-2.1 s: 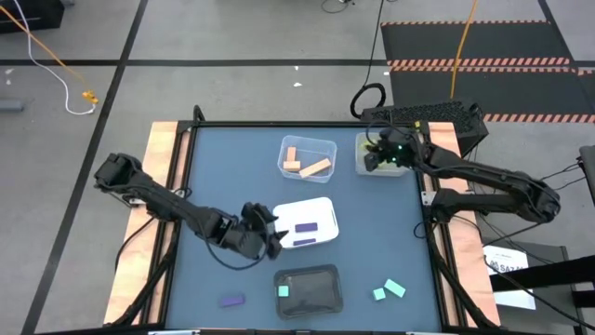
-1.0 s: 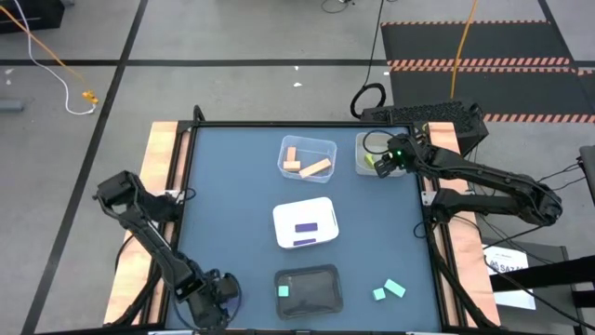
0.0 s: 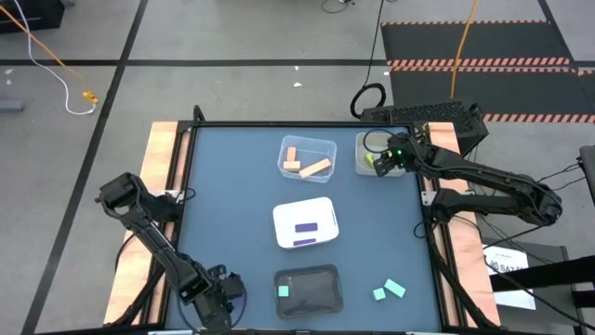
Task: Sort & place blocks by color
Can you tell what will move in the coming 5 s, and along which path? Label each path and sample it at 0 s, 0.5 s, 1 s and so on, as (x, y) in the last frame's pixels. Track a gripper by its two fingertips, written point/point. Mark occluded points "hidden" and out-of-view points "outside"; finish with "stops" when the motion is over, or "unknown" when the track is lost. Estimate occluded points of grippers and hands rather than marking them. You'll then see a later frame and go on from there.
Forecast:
purple block: hidden hidden hidden hidden hidden (255, 263) (281, 219) (299, 211) (310, 221) stops
robot's left gripper: (233, 300)/(234, 309) (238, 298)/(241, 306) (234, 297)/(237, 305) (229, 301)/(232, 317) (232, 297)/(233, 303) (256, 263)/(258, 266) (288, 212)/(291, 217) (304, 209)/(306, 214) (314, 222)/(316, 225) (307, 221)/(309, 224) (305, 220)/(308, 226)
robot's right gripper: (382, 154)/(392, 149) (382, 154)/(392, 149) (382, 154)/(392, 149) (382, 154)/(392, 149) (382, 154)/(392, 149) (382, 154)/(391, 149) (369, 147)/(378, 142) (350, 164)/(353, 160) (345, 199)/(343, 190) (354, 242)/(349, 233) (350, 253)/(347, 245)

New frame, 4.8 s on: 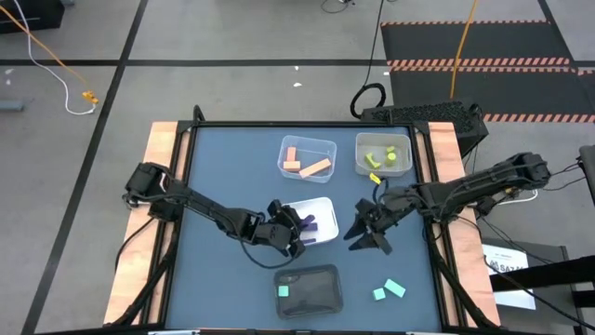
mint green cube: (378, 294) (378, 294) (378, 294) (378, 294) (378, 294) (378, 294) (373, 290) (350, 262) (327, 231) (322, 229) (318, 225)
robot's left gripper: (306, 221)/(308, 225) (304, 218)/(309, 228) (304, 211)/(310, 224) (302, 217)/(308, 231) (301, 220)/(307, 234) (299, 228)/(304, 243) (297, 238)/(301, 252) (294, 244)/(297, 259) (294, 242)/(298, 258) (301, 226)/(306, 241) (308, 227)/(312, 241)
robot's right gripper: (350, 248)/(345, 239) (355, 262)/(353, 253) (368, 284)/(365, 272) (375, 286)/(369, 273) (380, 298)/(375, 284) (381, 303)/(376, 289) (379, 299)/(377, 292) (350, 268)/(349, 259) (326, 229)/(326, 219) (318, 234)/(317, 225) (318, 229)/(317, 221)

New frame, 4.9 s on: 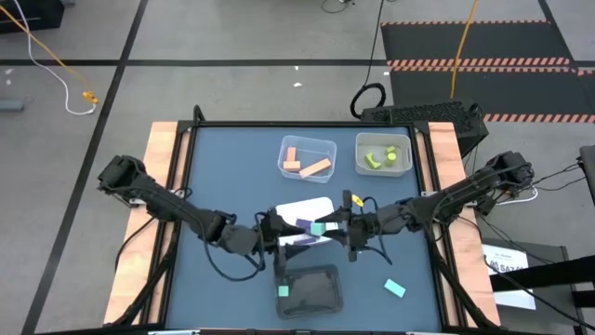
mint green cube: (318, 228) (317, 215) (314, 204) (311, 201) (312, 202) (311, 220) (309, 255) (306, 291) (297, 306) stops
robot's left gripper: (307, 232)/(310, 246) (310, 209)/(317, 219) (310, 200)/(317, 209) (311, 196)/(315, 201) (311, 197)/(315, 202) (309, 226)/(312, 233) (309, 283)/(309, 291) (306, 291)/(307, 300) (306, 292)/(307, 305) (297, 284)/(294, 301) (289, 273)/(288, 291)
robot's right gripper: (317, 230)/(317, 221) (317, 216)/(318, 208) (312, 207)/(313, 199) (311, 205)/(313, 196) (321, 211)/(325, 196) (338, 244)/(340, 230) (361, 288)/(359, 274) (384, 292)/(386, 281) (382, 293)/(383, 280) (386, 290)/(390, 279) (389, 288)/(395, 278)

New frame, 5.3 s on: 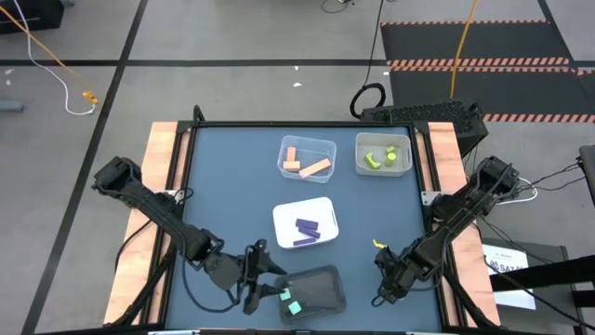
long mint green block: hidden hidden hidden (328, 222) (318, 228) (314, 228) (310, 232) (305, 242) (306, 257) (308, 276) (311, 296)
robot's left gripper: (287, 275)/(286, 292) (283, 278)/(281, 295) (286, 268)/(286, 286) (299, 234)/(301, 252) (313, 224)/(313, 243) (316, 221)/(316, 235) (315, 232)/(315, 237) (314, 237)/(314, 243) (310, 275)/(309, 281) (309, 288)/(308, 293) (309, 285)/(308, 298)
robot's right gripper: (386, 286)/(392, 277) (391, 283)/(393, 281) (348, 232)/(349, 230) (324, 218)/(324, 214) (316, 228)/(316, 224) (310, 231)/(310, 227) (311, 233)/(310, 221) (340, 251)/(337, 234) (355, 273)/(350, 257) (366, 282)/(359, 267) (365, 275)/(359, 261)

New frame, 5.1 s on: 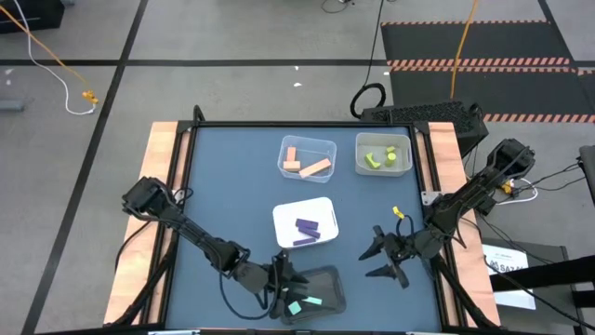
robot's left gripper: (309, 284)/(308, 299) (311, 288)/(308, 304) (279, 248)/(278, 266) (247, 221)/(247, 237) (238, 215)/(236, 229) (237, 217)/(234, 231) (237, 217)/(234, 232) (237, 217)/(234, 232) (237, 216)/(233, 231) (235, 185)/(235, 198) (216, 145)/(223, 153)
robot's right gripper: (366, 275)/(360, 261) (367, 271)/(363, 259) (376, 272)/(367, 258) (384, 252)/(375, 236) (380, 228)/(376, 212) (378, 224)/(375, 208) (376, 227)/(373, 212) (374, 228)/(371, 213) (380, 210)/(378, 196) (382, 208)/(380, 195) (398, 165)/(398, 155)

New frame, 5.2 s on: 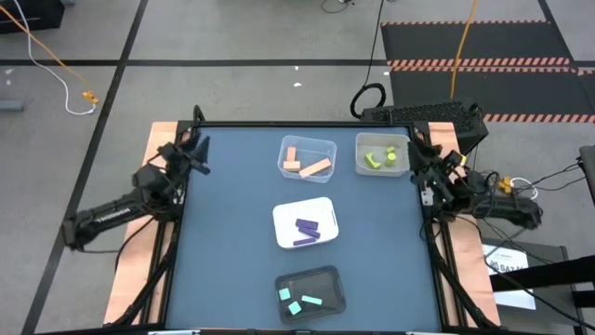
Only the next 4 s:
robot's left gripper: (204, 133)/(212, 139) (175, 120)/(185, 121) stops
robot's right gripper: (403, 148)/(406, 141) (429, 122)/(438, 121) (454, 116)/(464, 119) stops

